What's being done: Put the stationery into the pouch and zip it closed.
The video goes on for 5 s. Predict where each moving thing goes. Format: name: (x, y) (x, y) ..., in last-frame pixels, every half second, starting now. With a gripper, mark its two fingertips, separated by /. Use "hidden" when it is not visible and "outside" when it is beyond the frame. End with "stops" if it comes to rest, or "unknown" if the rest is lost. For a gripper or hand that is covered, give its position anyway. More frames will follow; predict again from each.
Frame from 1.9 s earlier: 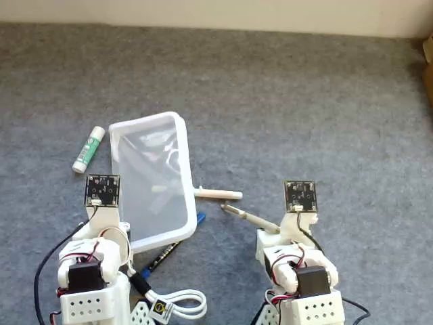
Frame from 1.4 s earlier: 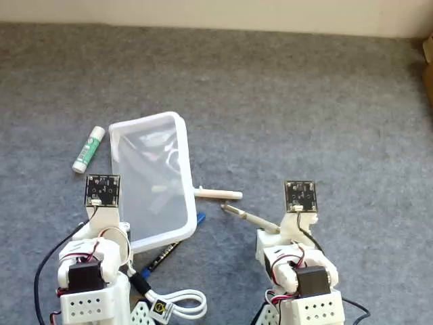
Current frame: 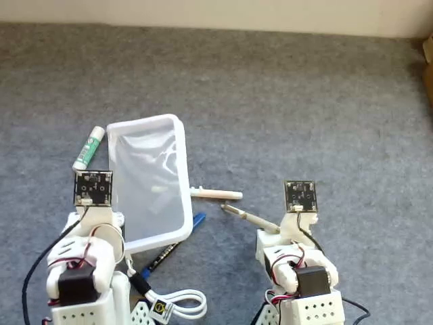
translucent white mesh pouch: (150, 183) (150, 183) (150, 183) (152, 182) (156, 179) (157, 158) (154, 162) stops
green and white glue stick: (89, 150) (89, 150) (89, 150) (89, 150) (89, 150) (79, 146) stops
pastel pink and blue pen: (197, 192) (197, 192) (197, 192) (198, 191) (199, 189) (206, 169) stops
beige wooden pen: (261, 222) (261, 222) (262, 222) (262, 221) (262, 221) (262, 221) (265, 215) (266, 203) (268, 190) (269, 185) (269, 185)
lavender eraser: (164, 197) (164, 197) (164, 197) (166, 196) (168, 194) (181, 169) stops
coiled white cable zipper pull: (170, 298) (170, 298) (170, 298) (171, 297) (171, 296) (175, 276) (175, 272) stops
left gripper: (100, 217)/(108, 217) (85, 206)/(103, 211) (78, 212)/(111, 217) (85, 219)/(124, 225) (95, 220)/(134, 227) (134, 198)/(173, 205) (133, 171)/(179, 178) (110, 184)/(155, 186) (87, 198)/(132, 193) (76, 202)/(119, 195) (76, 202)/(118, 194)
right gripper: (281, 234)/(288, 234) (281, 234)/(288, 234) (284, 233)/(291, 233) (286, 233)/(293, 233) (286, 233)/(293, 233) (286, 233)/(293, 233) (298, 227)/(304, 228) (291, 215)/(298, 215) (284, 203)/(291, 202) (256, 201)/(264, 198) (205, 221)/(214, 215)

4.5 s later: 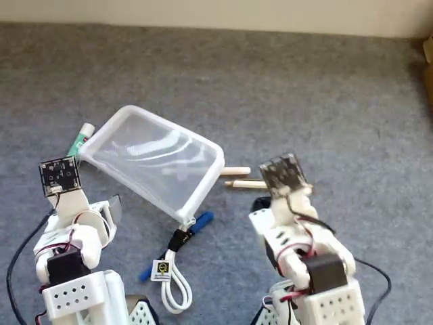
coiled white cable zipper pull: (175, 272) (175, 272) (175, 272) (173, 271) (172, 270) (173, 270) (183, 275) (202, 284) (202, 284) (202, 284) (204, 275)
right gripper: (256, 201)/(264, 198) (205, 221)/(214, 215) (173, 229)/(189, 221) (172, 236)/(191, 226) (170, 243)/(193, 231) (170, 249)/(193, 237) (179, 249)/(190, 242) (189, 254)/(198, 249) (188, 254)/(197, 248) (187, 253)/(196, 248) (186, 245)/(195, 240)

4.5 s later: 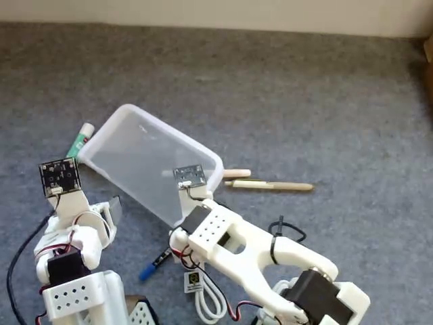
translucent white mesh pouch: (152, 164) (151, 166) (151, 167) (150, 164) (153, 156) (155, 155) (156, 157) (154, 155) (156, 141) (164, 145) (172, 148)
green and white glue stick: (78, 146) (77, 145) (76, 145) (75, 145) (75, 145) (75, 145) (75, 145) (75, 145) (67, 142) stops
coiled white cable zipper pull: (202, 284) (204, 275) (206, 265) (199, 251) (198, 237) (206, 231) (218, 230) (221, 232) (219, 232) (224, 229) (229, 227)
left gripper: (76, 203)/(120, 196) (76, 203)/(120, 196) (76, 203)/(120, 196) (76, 202)/(127, 195) (99, 199)/(157, 199) (121, 198)/(181, 206) (134, 198)/(191, 212) (134, 196)/(186, 207) (129, 192)/(170, 196) (122, 192)/(152, 195) (115, 192)/(134, 194)
right gripper: (187, 253)/(196, 248) (186, 245)/(195, 240) (185, 237)/(194, 231) (180, 224)/(189, 218) (182, 211)/(193, 204) (189, 210)/(199, 204) (194, 217)/(203, 210) (198, 220)/(207, 213) (194, 219)/(202, 213) (199, 218)/(207, 211) (204, 216)/(212, 209)

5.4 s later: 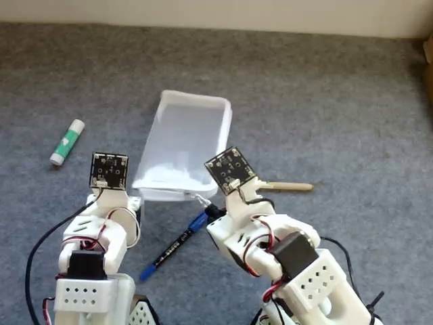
translucent white mesh pouch: (184, 146) (193, 148) (194, 146) (182, 152) (171, 150) (138, 140) (85, 123) (51, 127) (40, 131) (54, 143) (99, 154)
green and white glue stick: (67, 142) (67, 142) (67, 142) (67, 142) (67, 142) (67, 142) hidden (66, 142) (68, 144) (70, 149) (80, 176)
coiled white cable zipper pull: (233, 227) (229, 232) (229, 232) (233, 229) (231, 228) (169, 207) (141, 163) (106, 158) (87, 160) (95, 176) (134, 201)
left gripper: (118, 192)/(142, 198) (116, 193)/(154, 195) (129, 183)/(150, 187) (127, 186)/(137, 187) (119, 179)/(125, 181) (81, 165)/(90, 166) (27, 135)/(36, 134) (5, 131)/(12, 128) (0, 132)/(3, 129) (9, 140)/(15, 138) (51, 146)/(58, 146)
right gripper: (208, 215)/(216, 209) (204, 219)/(212, 213) (204, 219)/(212, 213) (208, 217)/(216, 210) (209, 219)/(221, 211) (234, 195)/(246, 190) (239, 186)/(246, 183) stops

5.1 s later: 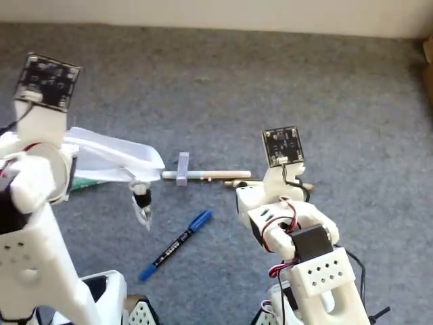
translucent white mesh pouch: (108, 156) (39, 166) (43, 191) (91, 193) (78, 201) (40, 211) (53, 213) (77, 200) (117, 191) (110, 186) (105, 180)
green and white glue stick: (83, 181) (84, 181) (84, 181) hidden hidden (85, 186) (87, 184) (109, 180) (157, 177) stops
coiled white cable zipper pull: (142, 206) (82, 203) (85, 224) (129, 245) (120, 252) (90, 249) (108, 250) (128, 245) (162, 248) (159, 237) (144, 213)
left gripper: (60, 148)/(67, 148) (0, 173)/(0, 171) (0, 192)/(1, 190) (43, 196)/(51, 196) (36, 209)/(44, 208) (3, 223)/(11, 220) (21, 223)/(29, 221) (51, 212)/(59, 212) (71, 203)/(80, 204) (59, 198)/(68, 197) (54, 180)/(62, 179)

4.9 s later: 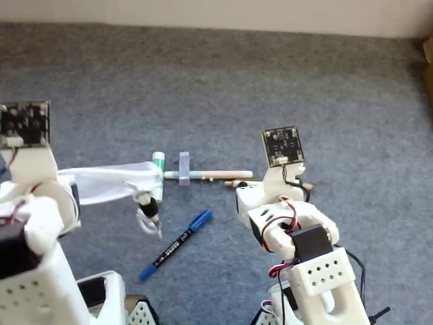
translucent white mesh pouch: (108, 181) (91, 172) (74, 162) (72, 161) (71, 160) (71, 160) (71, 160) (74, 160) (87, 160) (100, 160) (103, 160)
green and white glue stick: (157, 177) (157, 177) (157, 177) (157, 177) (157, 177) (157, 177) (158, 178) (165, 173) (170, 142) (175, 111) (137, 108)
coiled white cable zipper pull: (150, 216) (122, 201) (95, 186) (93, 187) (91, 183) (91, 183) (91, 183) (95, 183) (116, 183) (137, 183) (136, 186)
left gripper: (58, 181)/(67, 180) (35, 175)/(43, 172) (12, 168)/(20, 165) (8, 171)/(16, 167) (7, 169)/(15, 165) (7, 169)/(15, 165) (7, 169)/(15, 165) (11, 167)/(19, 164) (30, 160)/(38, 157) (49, 153)/(57, 151) (53, 152)/(61, 150)
right gripper: (239, 186)/(246, 183) (226, 181)/(241, 181) (214, 177)/(235, 179) (173, 169)/(200, 162) (154, 173)/(183, 164) (146, 179)/(174, 171) (151, 176)/(172, 172) (159, 166)/(173, 164) (161, 134)/(180, 130) (163, 102)/(187, 97) (121, 105)/(147, 91)

